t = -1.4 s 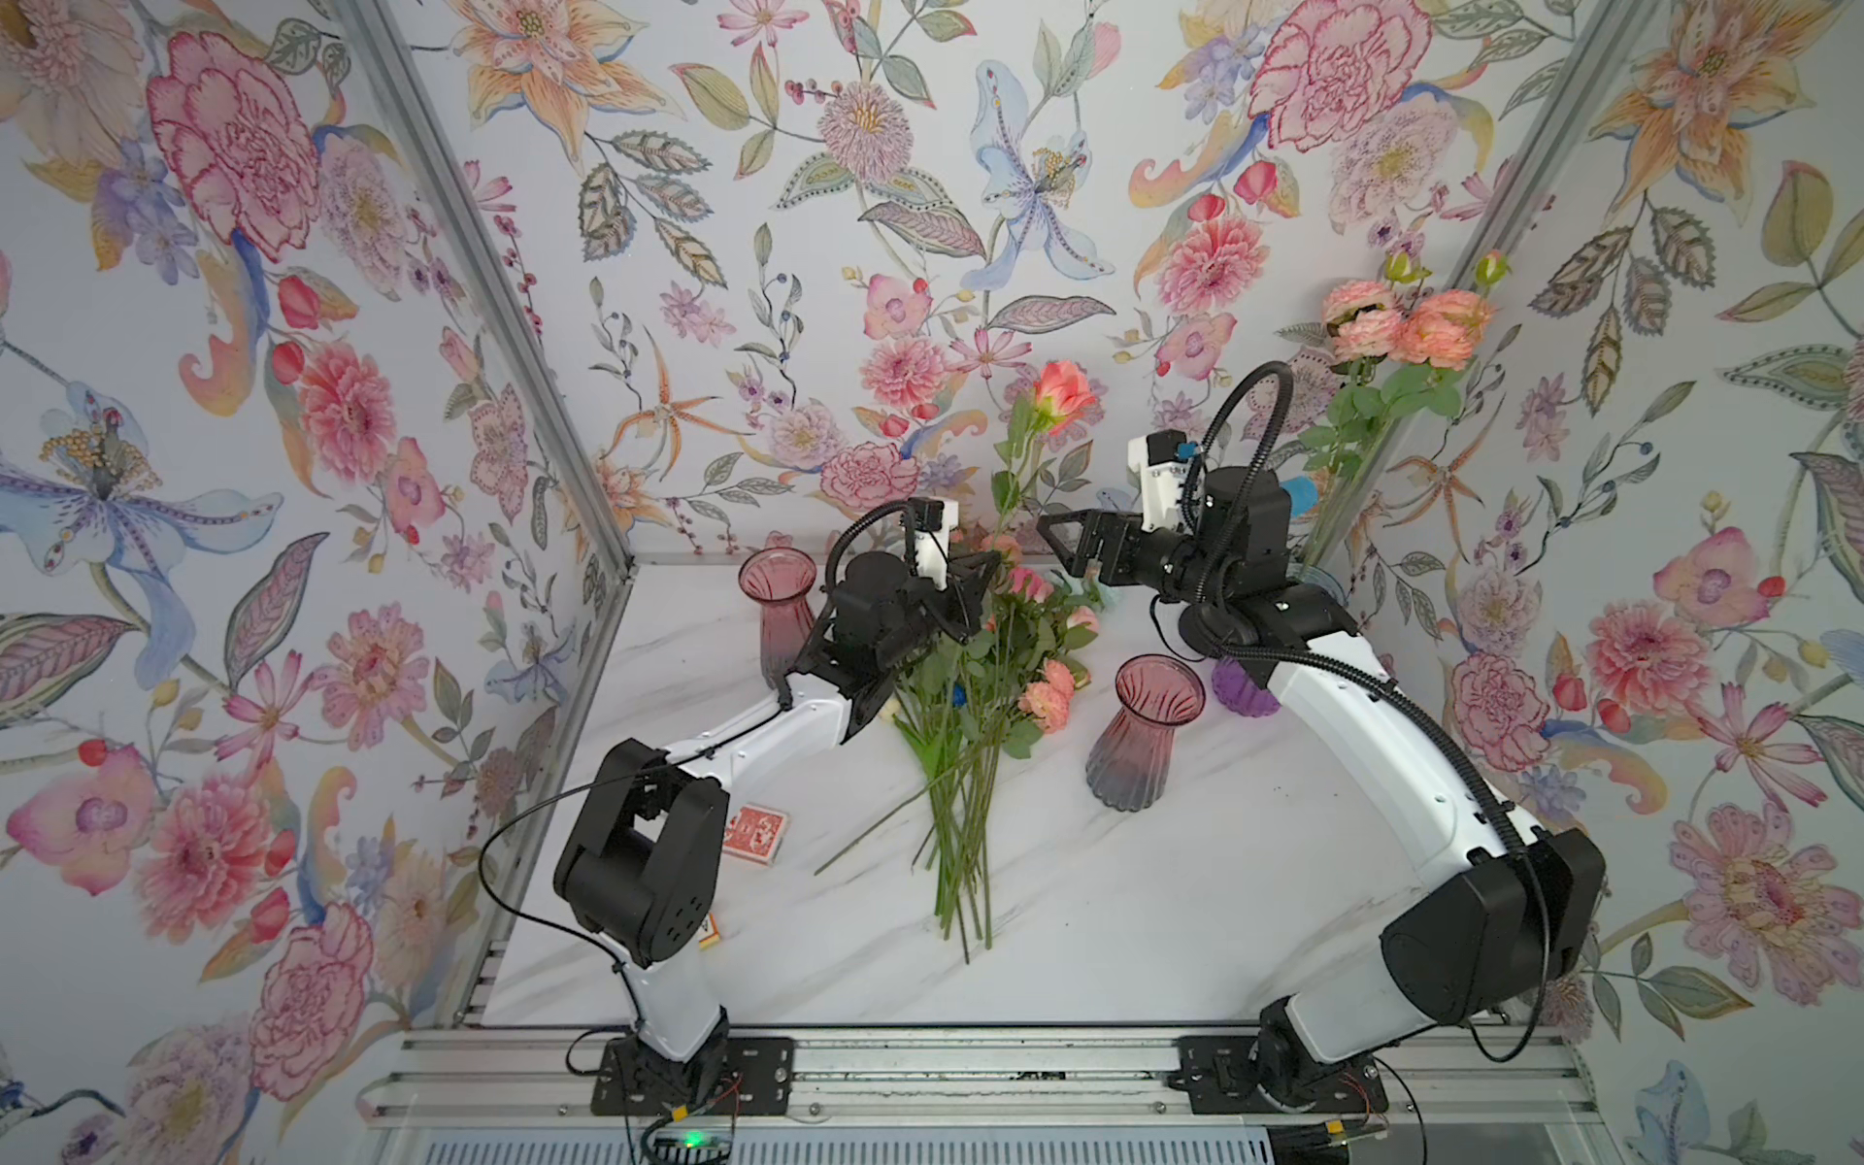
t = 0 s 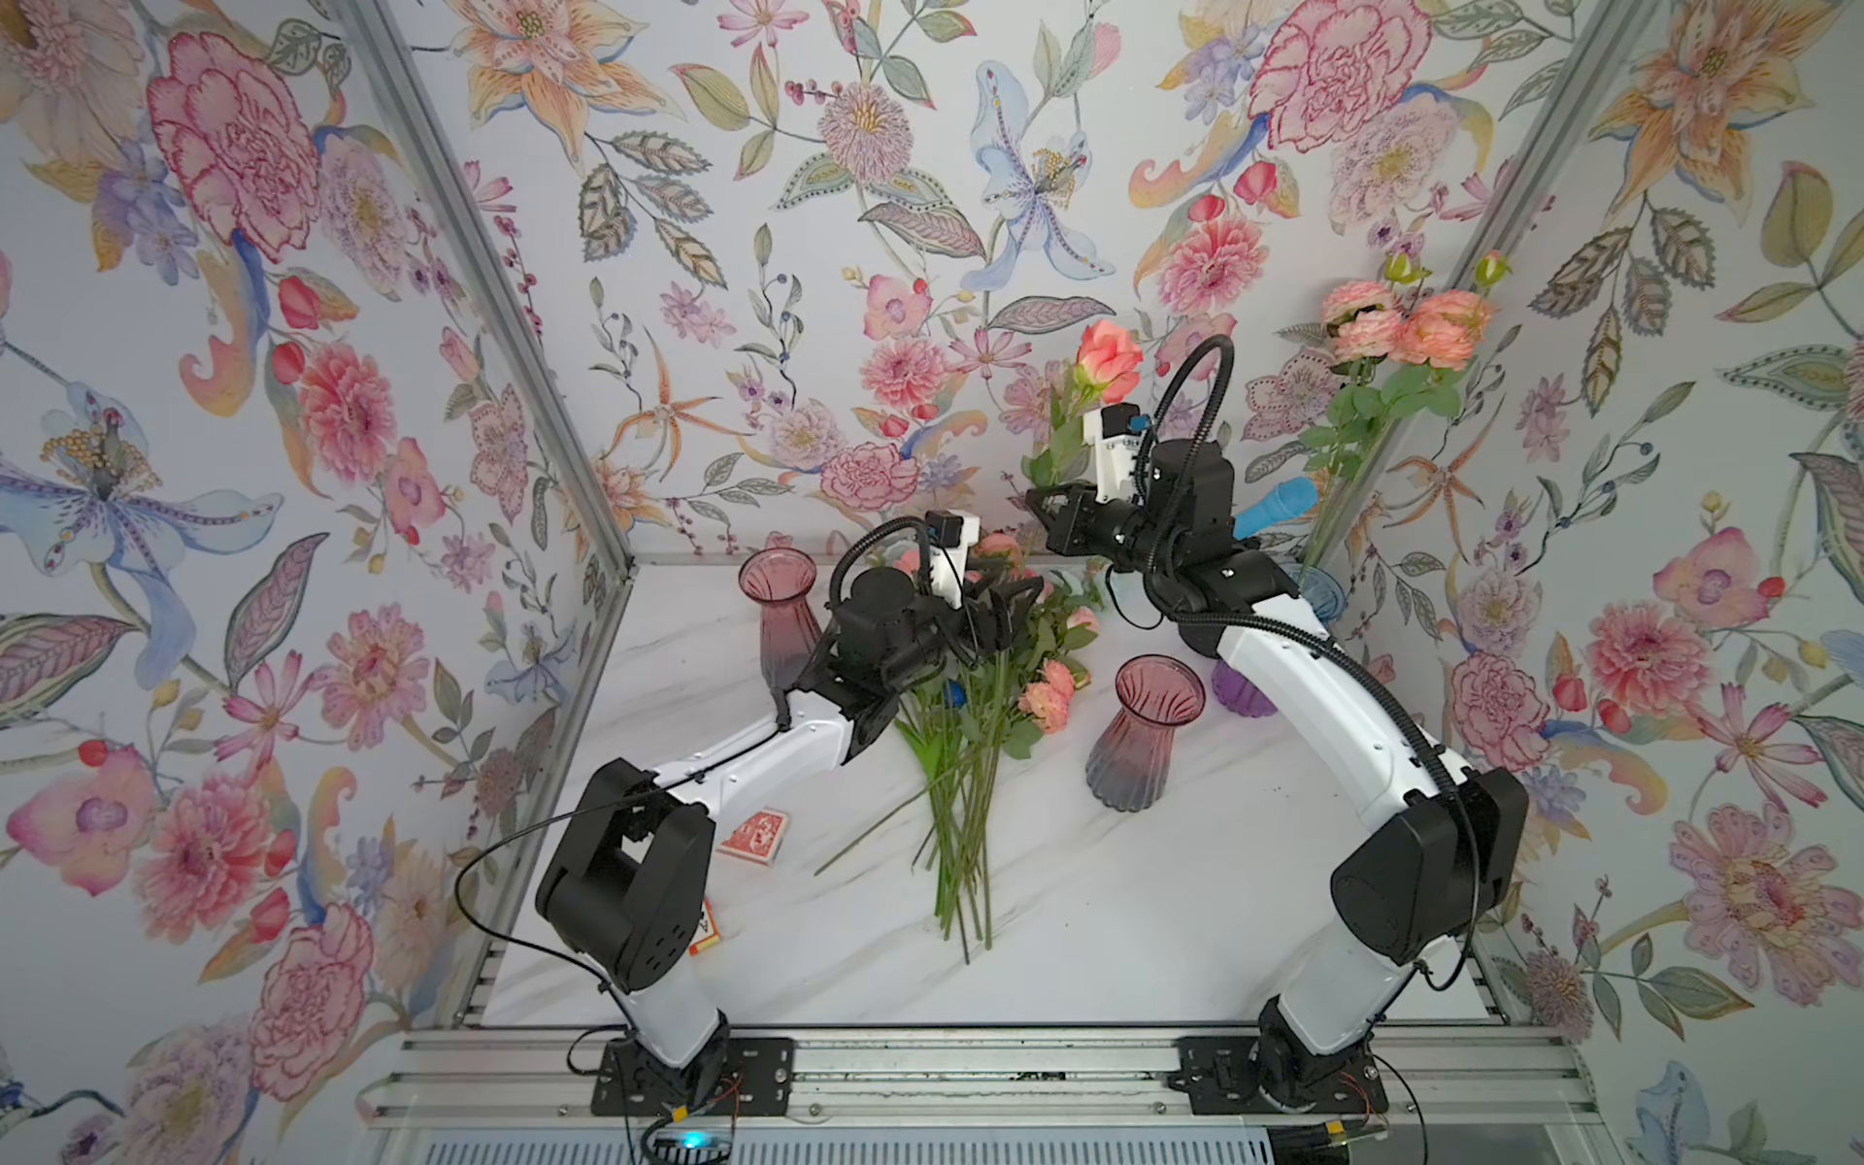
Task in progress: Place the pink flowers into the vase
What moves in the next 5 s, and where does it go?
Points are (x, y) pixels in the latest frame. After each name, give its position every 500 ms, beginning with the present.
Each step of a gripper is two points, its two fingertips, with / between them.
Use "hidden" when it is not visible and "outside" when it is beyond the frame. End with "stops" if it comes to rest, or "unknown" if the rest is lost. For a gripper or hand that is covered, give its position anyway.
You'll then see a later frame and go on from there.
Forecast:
coral pink rose: (1057, 483) (1240, 427) (1422, 371) (1485, 382) (1403, 466) (1379, 496) (1369, 504) (1394, 507) (1411, 510) stops
robot's left gripper: (1004, 565)/(1043, 583) (990, 570)/(1049, 605) (1012, 560)/(1071, 606) (1012, 558)/(1071, 605) (1013, 559)/(1072, 606) (1019, 562)/(1078, 611) (1026, 572)/(1084, 621) (1013, 596)/(1071, 643) (1001, 627)/(1059, 670) (997, 685)/(1041, 713) (1010, 687)/(1039, 702)
robot's right gripper: (1028, 495)/(1031, 495) (1164, 408)/(1168, 408) (1474, 314)/(1480, 315) (1435, 384)/(1441, 385) (1366, 464)/(1370, 465) (1339, 507)/(1343, 508) (1324, 521)/(1344, 528) (1308, 519)/(1366, 540) (1272, 515)/(1348, 537) (1169, 548)/(1243, 554) (1163, 571)/(1235, 576)

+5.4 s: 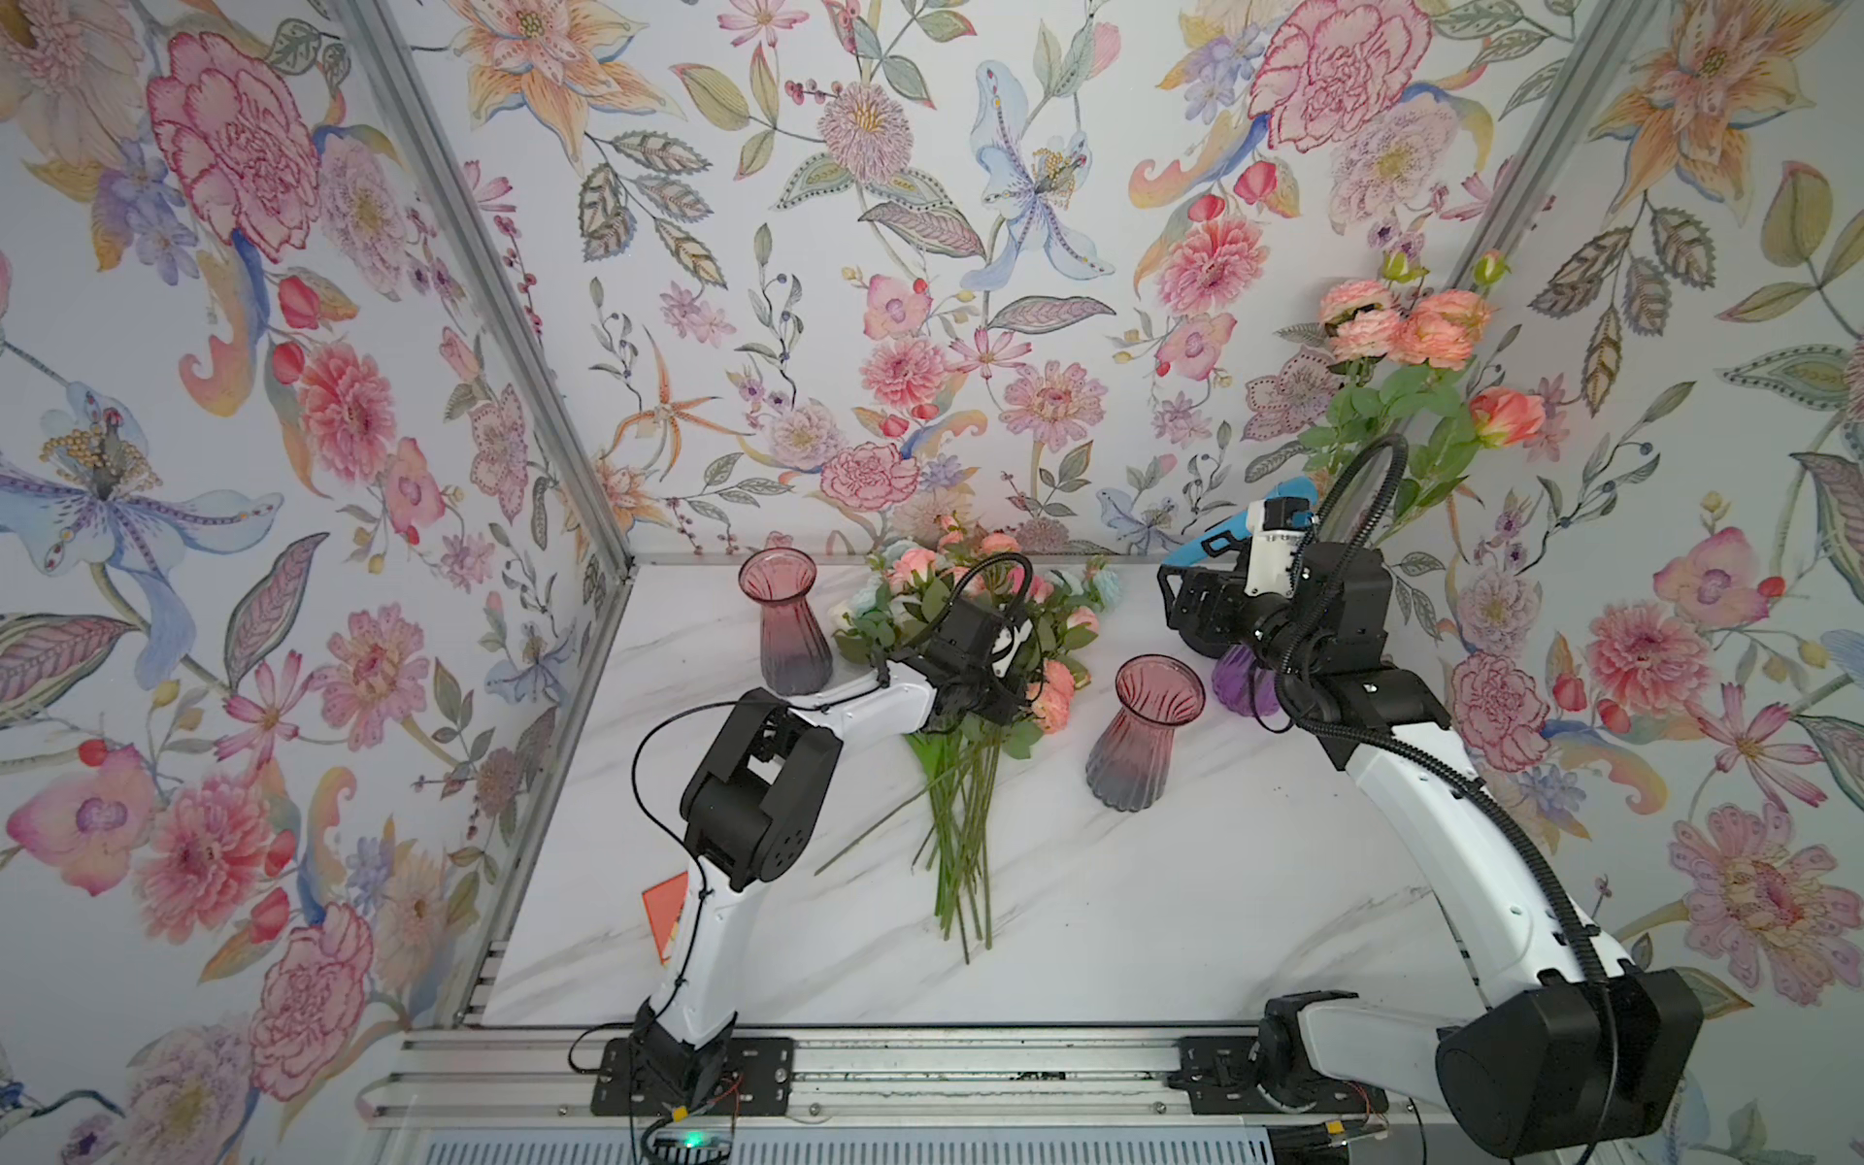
small light pink rose: (1011, 711) (1011, 711) (1011, 711) (1011, 711) (1011, 711) (1011, 711) (1011, 711) (1019, 702) (1014, 622) (1016, 562) (1031, 533)
robot's left gripper: (1005, 688)/(1024, 697) (1013, 705)/(1027, 712) (1010, 706)/(1024, 712) (1008, 702)/(1023, 709) (1007, 696)/(1022, 703) (1005, 706)/(1019, 713) (1008, 707)/(1018, 712) (1012, 706)/(1014, 708) (987, 643)/(989, 644) (1000, 591)/(1002, 591) (1016, 589)/(1018, 590)
robot's right gripper: (1161, 572)/(1234, 576) (1154, 582)/(1225, 587) (1153, 582)/(1224, 586) (1152, 582)/(1222, 586) (1151, 582)/(1220, 587) (1149, 585)/(1220, 589) (1151, 584)/(1221, 588) (1150, 585)/(1220, 589) (1129, 589)/(1195, 591) (1057, 592)/(1118, 588) (1029, 573)/(1075, 573)

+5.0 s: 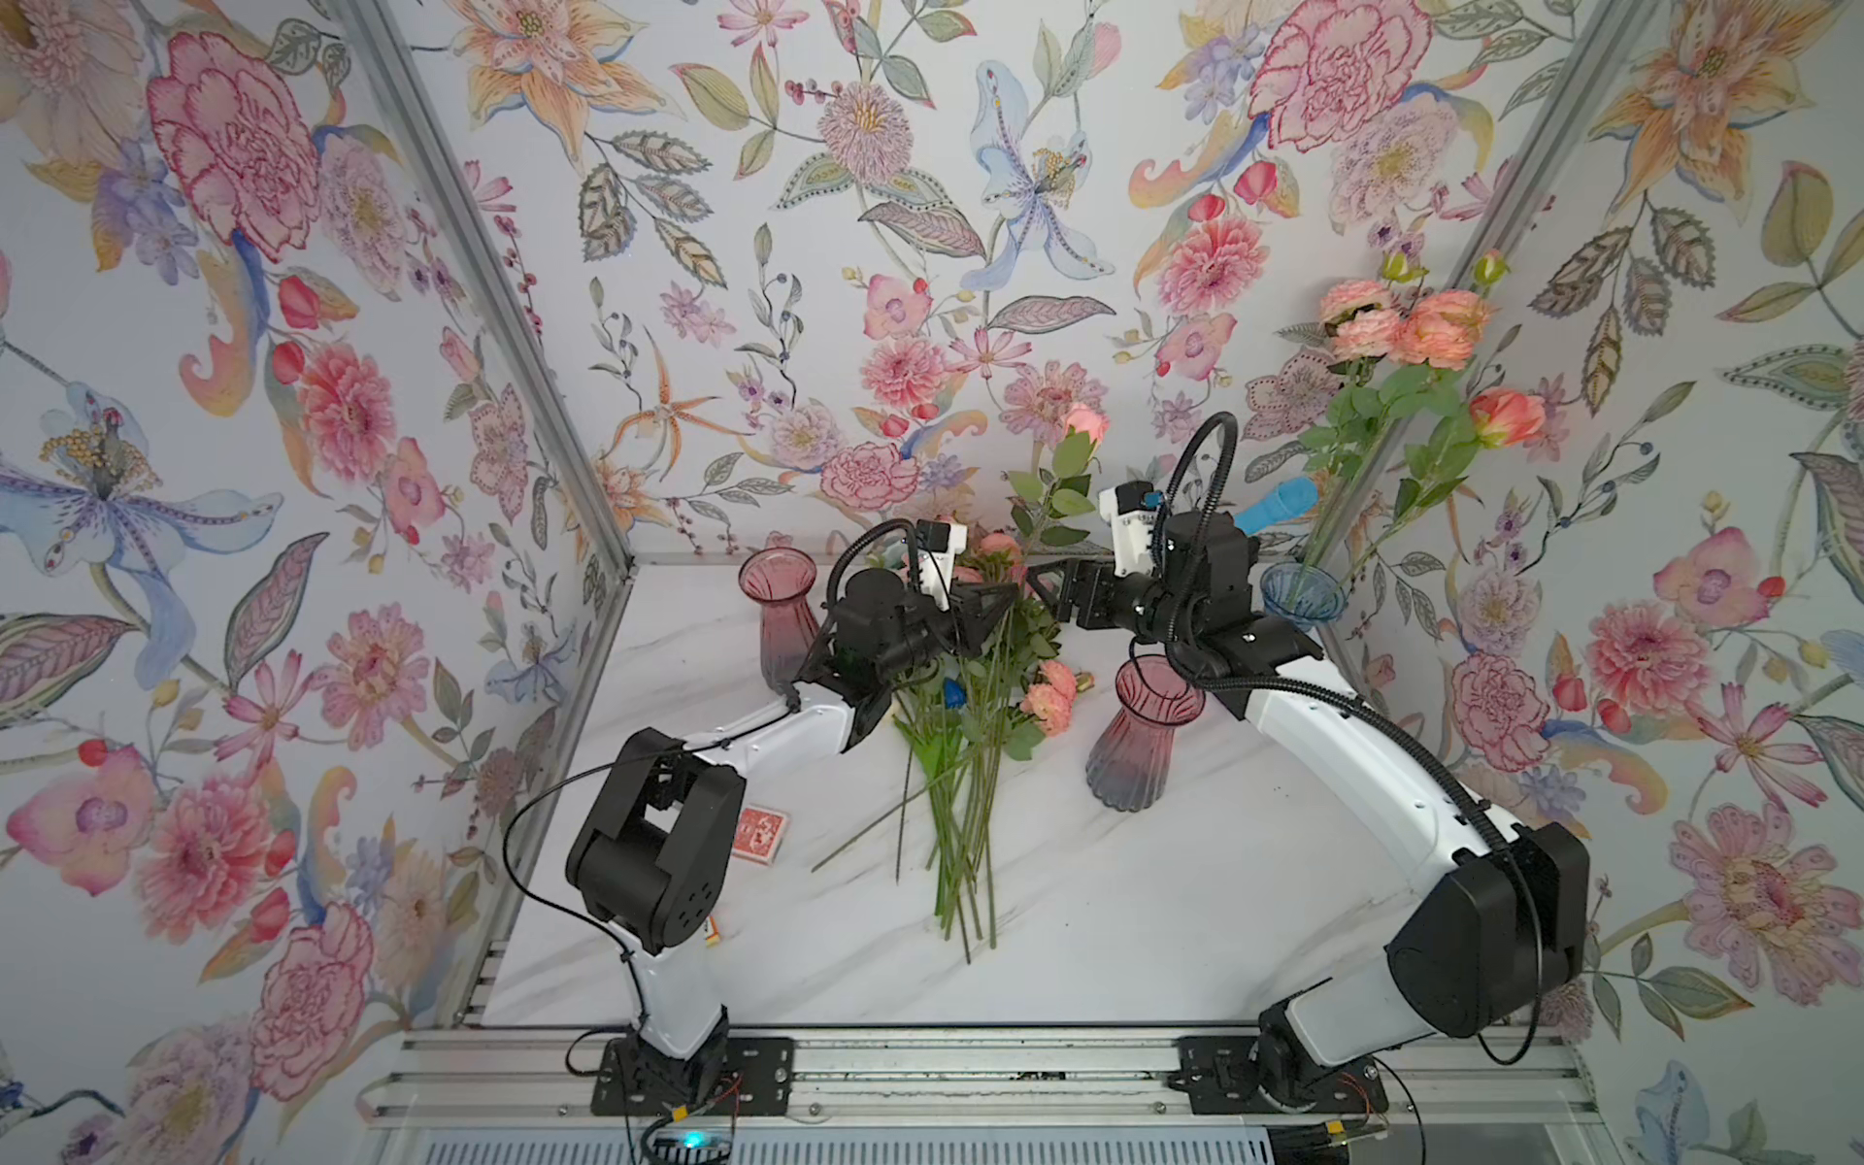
small light pink rose: (1031, 533) (1042, 537) (1044, 527) (1102, 498) (1299, 425) (1496, 352) (1459, 399) (1372, 483) (1357, 513) stops
robot's left gripper: (1016, 589)/(1018, 590) (1030, 603)/(1032, 604) (1029, 604)/(1031, 605) (1000, 601)/(1045, 625) (972, 611)/(1030, 646) (992, 586)/(1052, 634) (994, 576)/(1056, 626) (994, 571)/(1056, 622) (991, 589)/(1053, 641) (981, 608)/(1043, 657) (949, 618)/(1015, 654)
robot's right gripper: (1029, 573)/(1075, 573) (1017, 569)/(1038, 569) (1019, 573)/(1021, 573) (1057, 529)/(1059, 529) (1310, 395)/(1314, 395) (1470, 372)/(1474, 372) (1413, 410)/(1416, 411) (1328, 503)/(1332, 504) (1324, 521)/(1337, 525) (1300, 535)/(1349, 552) (1283, 523)/(1360, 545)

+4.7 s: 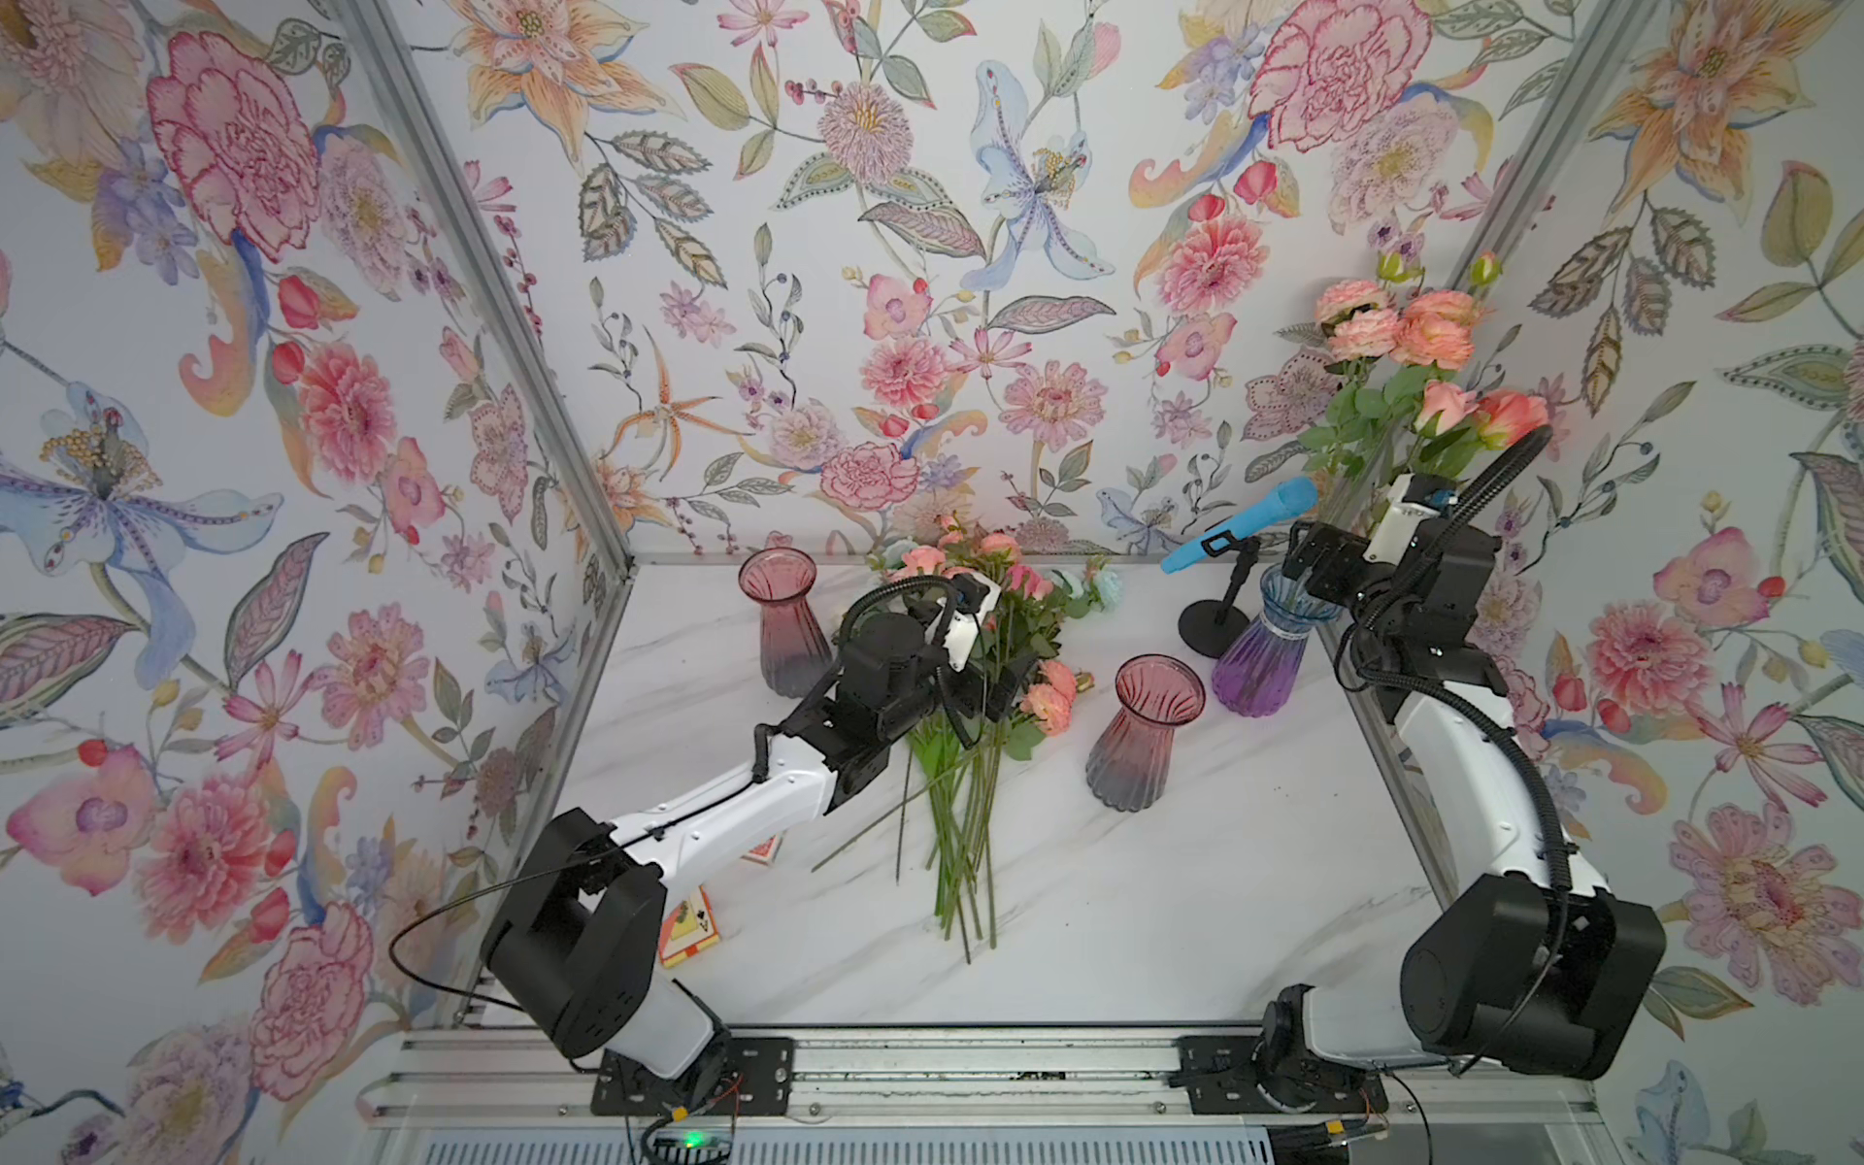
light pink rose: (917, 693) (917, 693) (917, 693) (917, 693) (917, 693) (914, 693) (916, 648) (917, 603) (917, 580) (902, 575) (895, 551)
robot's left gripper: (972, 610)/(1036, 657) (916, 627)/(982, 648) (882, 716)/(930, 716) (895, 737)/(919, 736) (907, 738)/(917, 737) (911, 727)/(916, 727) (914, 721)/(918, 722) (913, 671)/(916, 672) (906, 642)/(910, 643) (904, 645)/(907, 646) (883, 647)/(906, 654)
robot's right gripper: (1295, 526)/(1368, 551) (1248, 534)/(1325, 552) (1150, 549)/(1224, 551) (1111, 572)/(1183, 568) (1095, 582)/(1165, 578) (1082, 588)/(1151, 582) (1070, 595)/(1139, 587) (1018, 589)/(1078, 579) (930, 586)/(982, 573) (884, 583)/(905, 578) (882, 573)/(884, 572)

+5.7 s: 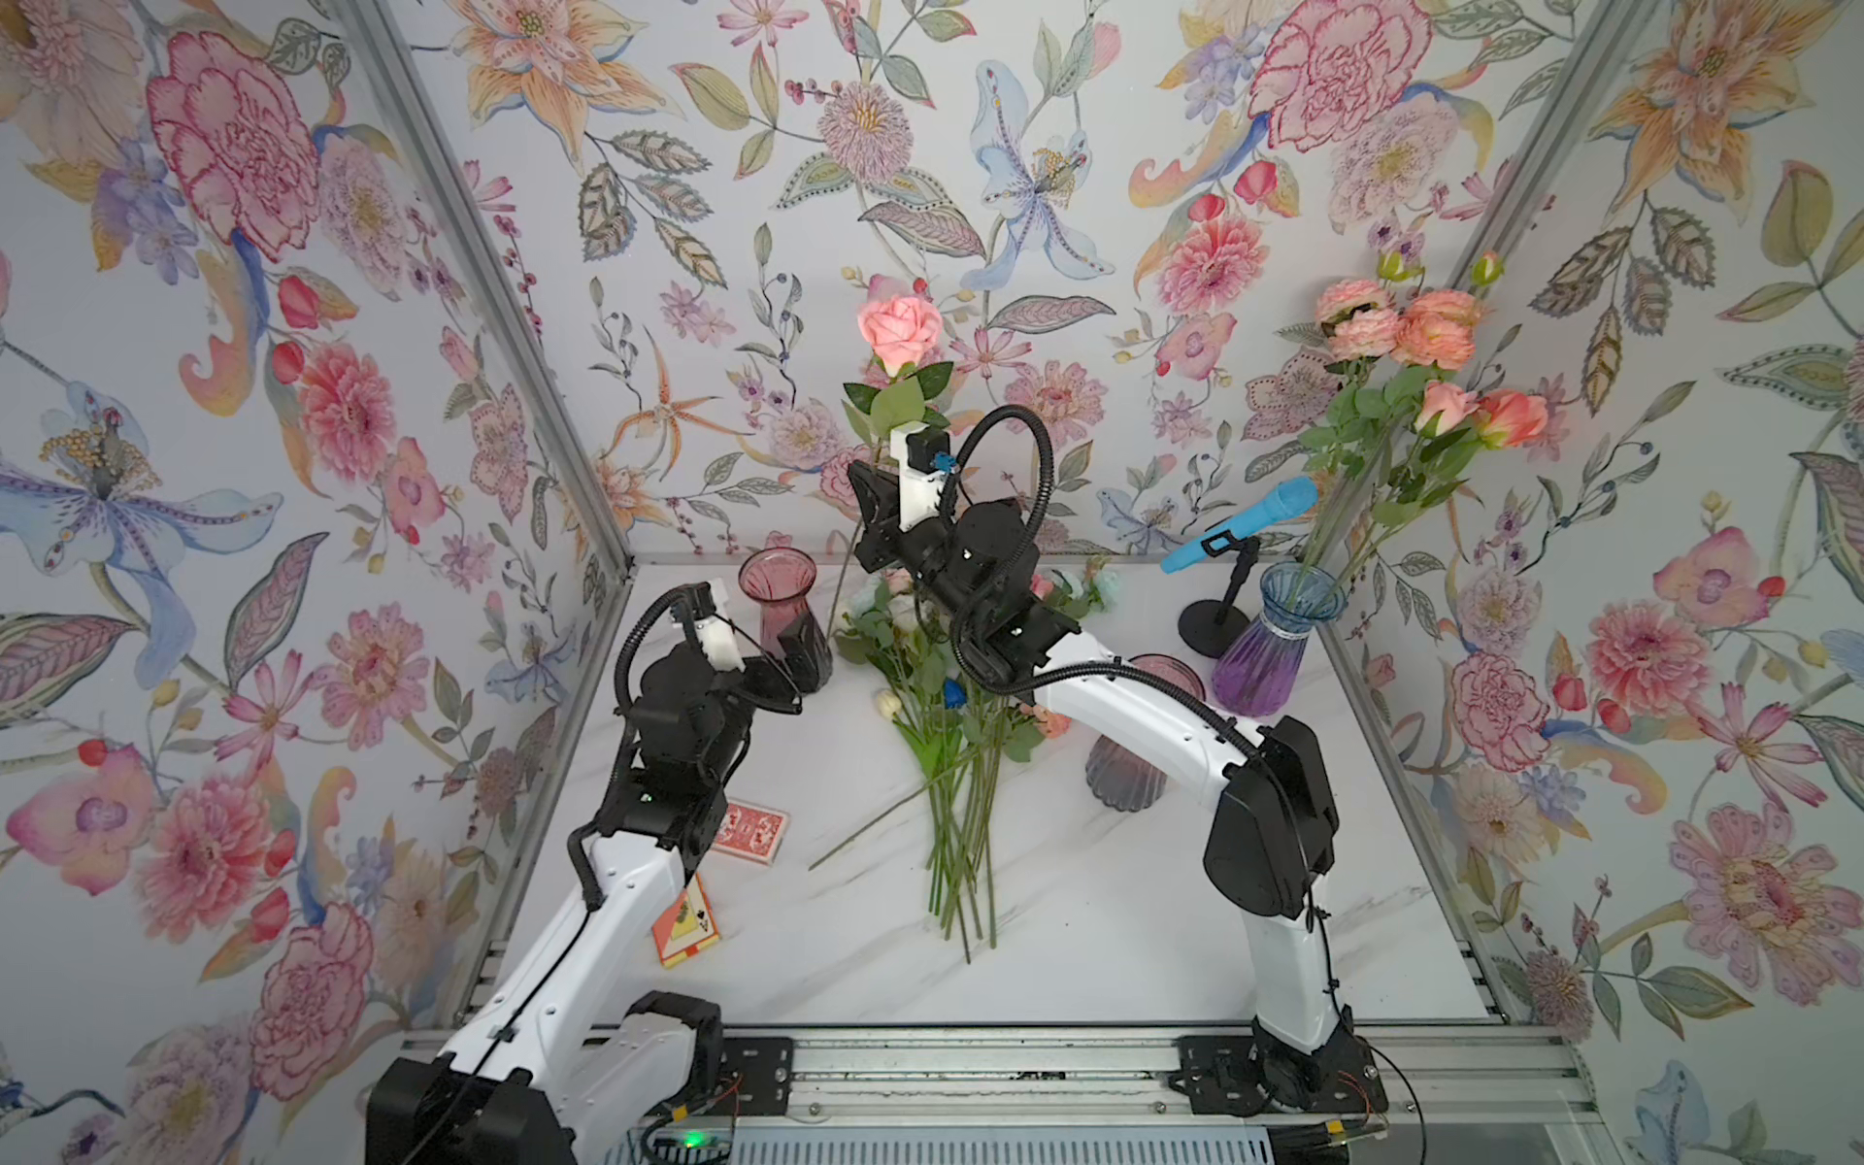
light pink rose: (874, 449) (865, 364) (826, 449) (816, 485) (839, 506) stops
robot's left gripper: (734, 624)/(810, 617) (706, 594)/(785, 582) (704, 599)/(784, 589) (712, 606)/(793, 599) (719, 616)/(799, 610) (729, 620)/(807, 615) (747, 627)/(823, 625) (777, 629)/(848, 632) (790, 642)/(858, 647) (833, 651)/(900, 670) (837, 657)/(904, 678)
robot's right gripper: (848, 467)/(851, 466) (832, 373)/(835, 372) (798, 443)/(801, 442) (794, 483)/(797, 482) (796, 521)/(817, 515) (802, 507)/(865, 494) (865, 548)/(929, 535) (903, 615)/(972, 600) (954, 691)/(1021, 685) (970, 699)/(1012, 699) (975, 699)/(1000, 699)

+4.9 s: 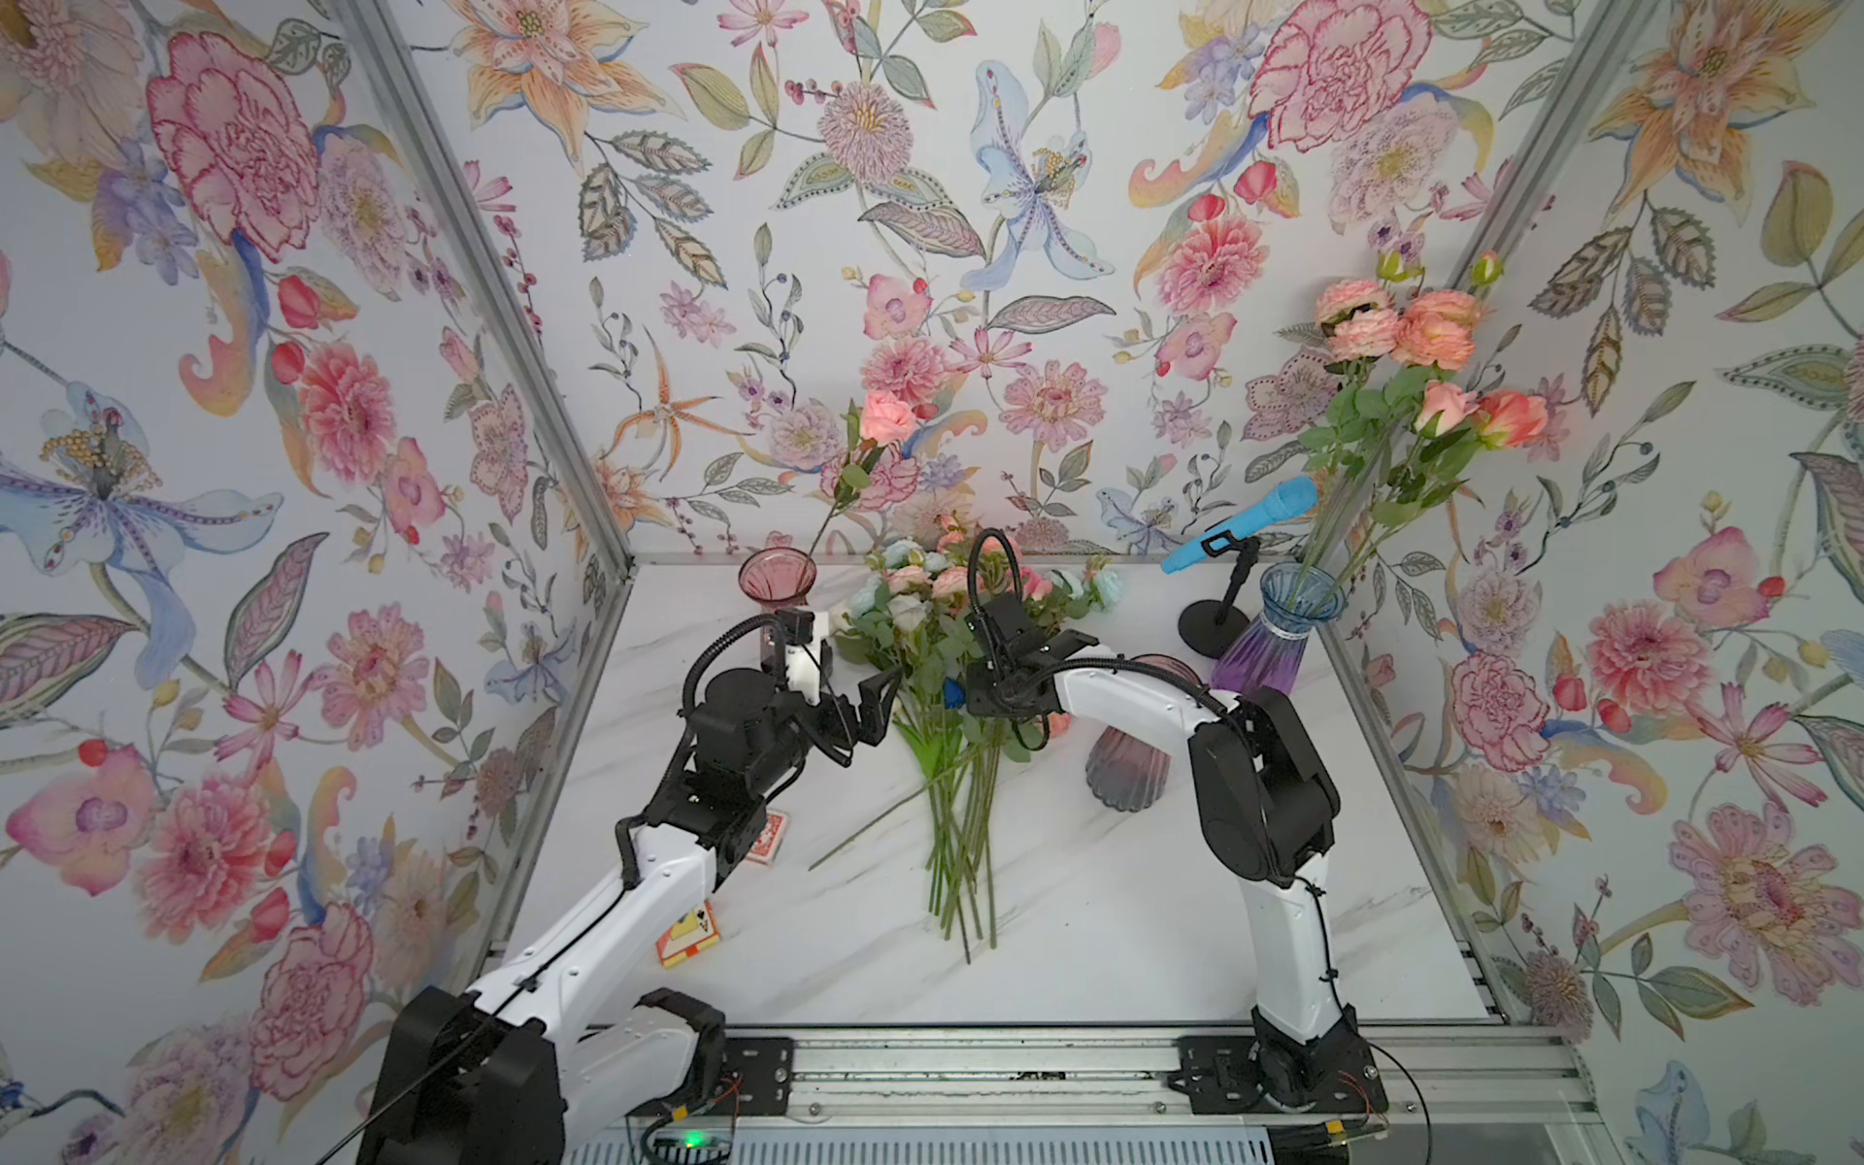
deep pink rose: (999, 702) (999, 702) (999, 702) (1001, 693) (1004, 641) (1007, 558) (1006, 540) (1013, 525) stops
robot's left gripper: (835, 652)/(902, 673) (838, 659)/(905, 680) (839, 655)/(905, 677) (840, 654)/(906, 676) (841, 654)/(907, 677) (867, 659)/(928, 688) (940, 636)/(987, 669) (983, 609)/(1017, 634) (1000, 603)/(1021, 618) (1010, 606)/(1021, 614) (1015, 609)/(1017, 611)
robot's right gripper: (974, 696)/(1001, 697) (995, 693)/(1011, 693) (994, 691)/(1000, 691) (996, 690)/(999, 690) (997, 670)/(1000, 670) (1000, 585)/(1002, 586) (994, 574)/(997, 573) (1003, 555)/(1006, 555) stops

